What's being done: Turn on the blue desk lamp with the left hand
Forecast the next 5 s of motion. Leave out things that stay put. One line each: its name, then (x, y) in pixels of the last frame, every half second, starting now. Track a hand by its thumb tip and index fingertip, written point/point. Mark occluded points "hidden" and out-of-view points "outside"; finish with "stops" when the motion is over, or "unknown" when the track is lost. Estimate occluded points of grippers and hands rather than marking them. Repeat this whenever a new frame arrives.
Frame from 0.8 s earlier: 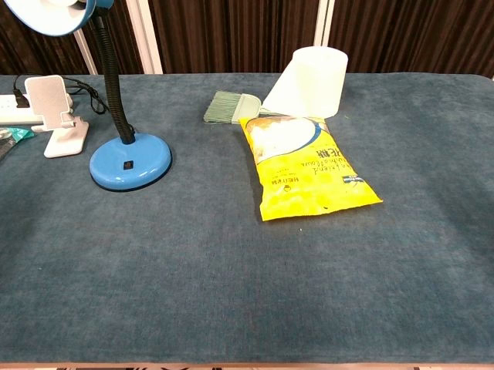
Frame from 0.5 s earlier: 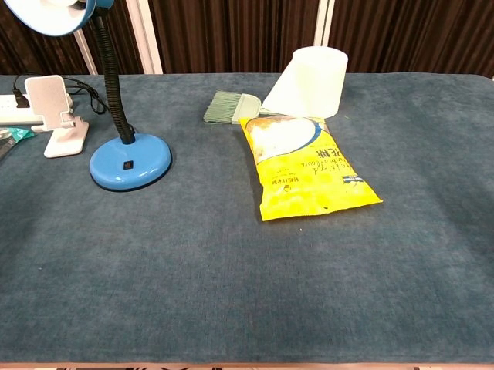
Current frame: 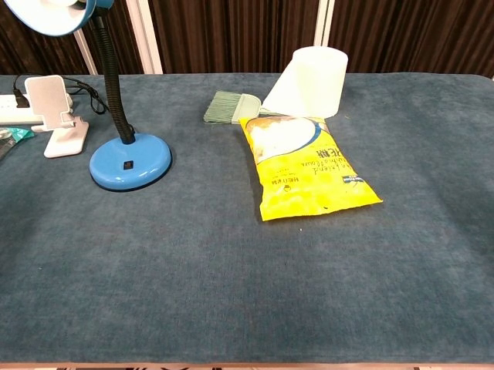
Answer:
left robot hand: outside outside (0, 127)/(28, 102) (30, 138)/(64, 114) (62, 156)/(99, 133) (79, 166)/(114, 144) (88, 172)/(122, 148) (92, 179)/(126, 156) (95, 188)/(129, 165) (94, 188)/(129, 160) (76, 167)/(107, 127)

